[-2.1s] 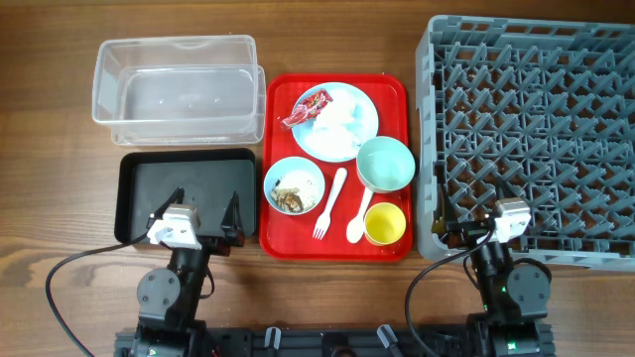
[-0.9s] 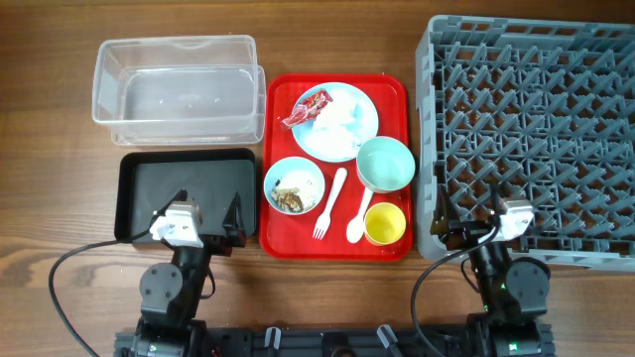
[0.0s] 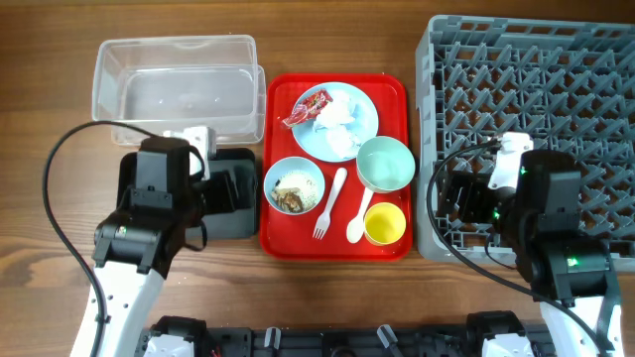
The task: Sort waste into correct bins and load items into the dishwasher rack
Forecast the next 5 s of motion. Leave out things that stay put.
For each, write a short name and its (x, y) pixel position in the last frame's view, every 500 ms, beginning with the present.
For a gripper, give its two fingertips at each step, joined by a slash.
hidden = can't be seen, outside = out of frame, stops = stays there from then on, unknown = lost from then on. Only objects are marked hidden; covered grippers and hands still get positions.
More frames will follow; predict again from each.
crumpled white napkin: (336, 123) (336, 123) (337, 124) (308, 121) (259, 113) (210, 106) (210, 106) (210, 106) hidden (210, 106) (210, 106)
red wrapper: (308, 108) (308, 108) hidden hidden hidden (316, 107) (303, 91) (200, 33) (202, 87) stops
light blue bowl: (294, 185) (294, 185) (294, 185) (294, 185) (294, 185) (294, 185) (294, 185) (294, 185) (294, 185) (293, 184) (268, 180)
rice and food scraps: (295, 192) (295, 192) (295, 192) (295, 192) (295, 192) (295, 192) (295, 192) (295, 192) (295, 193) (294, 192) (266, 189)
robot's left gripper: (207, 181)/(255, 176) (293, 84)/(336, 102) (335, 117)/(344, 122) (286, 74)/(286, 74) (230, 72)/(258, 73) (281, 123)/(310, 134) (294, 128)/(294, 128) (214, 80)/(214, 80) (274, 139)/(302, 138) (327, 192)/(329, 193) (293, 171)/(293, 171)

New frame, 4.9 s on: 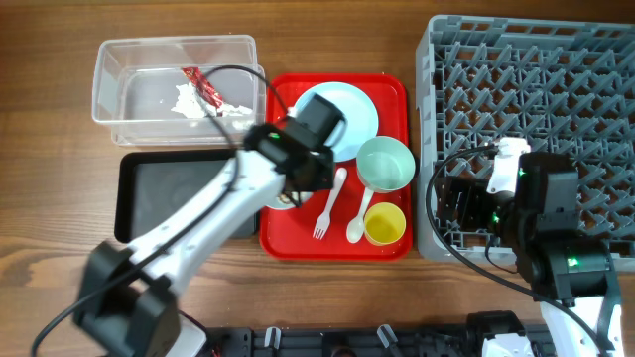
light blue bowl: (285, 179) (217, 181) (208, 167) (202, 165) (255, 164) (296, 177) stops
rice and food scraps: (286, 187) (210, 196) (216, 202) stops
yellow cup: (384, 224) (384, 224) (384, 224) (384, 224) (384, 224) (384, 224) (384, 224) (368, 195) (350, 145) (367, 135) (392, 136)
robot's left gripper: (317, 180)/(317, 180) (235, 172)/(235, 172) (199, 151)/(199, 151) (195, 151)/(195, 151) (269, 160)/(269, 160) (319, 181)/(323, 182) (345, 186)/(362, 194) (360, 220)/(360, 220) (334, 135)/(334, 135) (354, 153)/(354, 153) (359, 158)/(359, 158)
robot's right gripper: (436, 183)/(487, 186) (436, 184)/(487, 187) (436, 185)/(487, 188) (436, 186)/(487, 189) (436, 186)/(487, 189) (436, 186)/(487, 189) (436, 186)/(487, 189) (437, 188)/(488, 191) (373, 182)/(394, 169) (373, 164)/(374, 148) (366, 162)/(368, 149)

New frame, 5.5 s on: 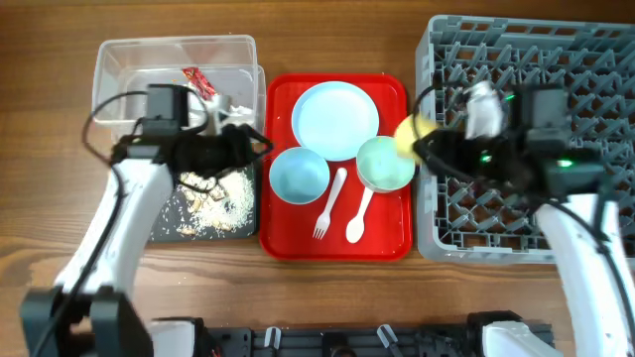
yellow cup: (418, 138) (593, 165) (629, 196) (623, 203) (623, 203) (623, 203) hidden hidden hidden hidden (623, 203)
green bowl: (385, 164) (385, 164) (385, 164) (385, 164) (385, 164) (385, 174) (447, 113) (510, 52) hidden hidden (608, 105)
robot's left gripper: (261, 159)/(281, 149) (210, 151)/(240, 141) (209, 153)/(239, 143) (205, 159)/(239, 147) (200, 167)/(237, 154) stops
robot's right gripper: (409, 151)/(436, 151) (585, 156)/(614, 182) outside (618, 145)/outside (380, 130)/(414, 115) (385, 158)/(399, 151) (395, 171)/(396, 170) (551, 54)/(552, 54) outside outside (470, 54)/(507, 54)

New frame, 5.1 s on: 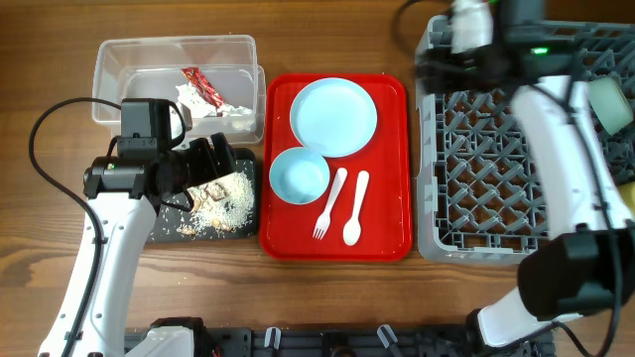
light blue bowl: (299, 176) (299, 176) (299, 176) (299, 176) (299, 176) (299, 176) (299, 176) (442, 61) (554, 65) hidden (493, 81)
light blue plate: (333, 117) (334, 118) (418, 28) hidden (566, 77) (569, 71) stops
robot's left gripper: (189, 171)/(234, 155) (184, 174)/(229, 158) (183, 175)/(229, 158) (183, 175)/(229, 158) (183, 175)/(229, 158) (176, 186)/(222, 165) stops
robot's right gripper: (413, 73)/(445, 69) (369, 131)/(377, 132) (482, 17)/(482, 17) outside (577, 65)/(608, 65) (390, 94)/(423, 92) (322, 172)/(333, 170) (416, 69)/(416, 69) (592, 47)/(592, 47) (546, 84)/(550, 83) (482, 118)/(510, 115)

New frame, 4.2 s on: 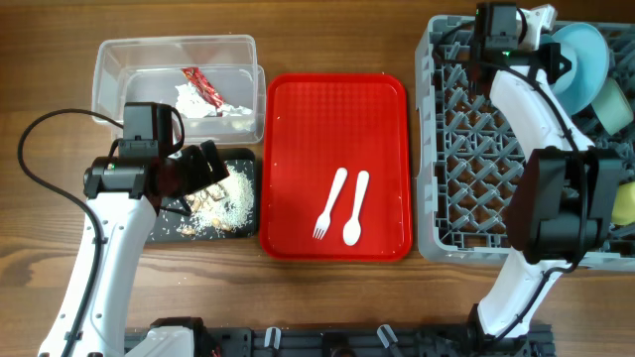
light blue bowl: (554, 65) hidden (493, 81) stops
white plastic spoon: (356, 209) (356, 209) (356, 209) (356, 209) (364, 210) (419, 184) (451, 169) hidden hidden hidden hidden
white plastic fork: (329, 204) (329, 204) (329, 204) (329, 204) (329, 204) (329, 204) (329, 204) (329, 204) (333, 205) (384, 178) (450, 136)
robot's right gripper: (569, 65)/(569, 65) (503, 115)/(516, 112) (431, 110)/(461, 110) (342, 202)/(373, 200) (362, 215)/(365, 215) (446, 161)/(450, 161) (430, 147)/(456, 144) (317, 215)/(344, 212) (327, 215)/(335, 215) (359, 180)/(363, 180) (447, 162)/(455, 163)

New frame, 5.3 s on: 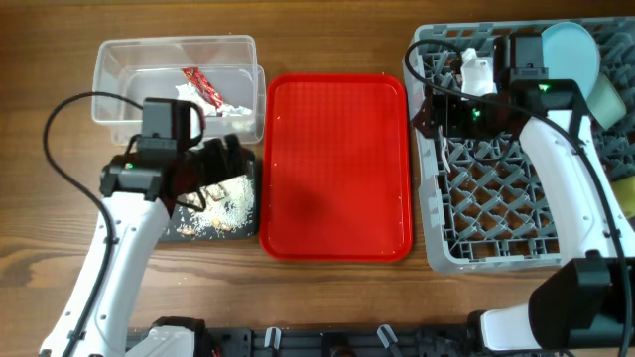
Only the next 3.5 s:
robot's left gripper: (196, 170)/(243, 156) (198, 213)/(247, 202) (181, 221)/(234, 223) (181, 222)/(234, 223) (181, 222)/(234, 224) (181, 222)/(234, 224) (173, 200)/(222, 198) (179, 190)/(228, 192)
robot's right gripper: (415, 123)/(457, 125) (431, 168)/(479, 170) (451, 195)/(507, 189) (460, 183)/(520, 174) (440, 187)/(493, 179) stops

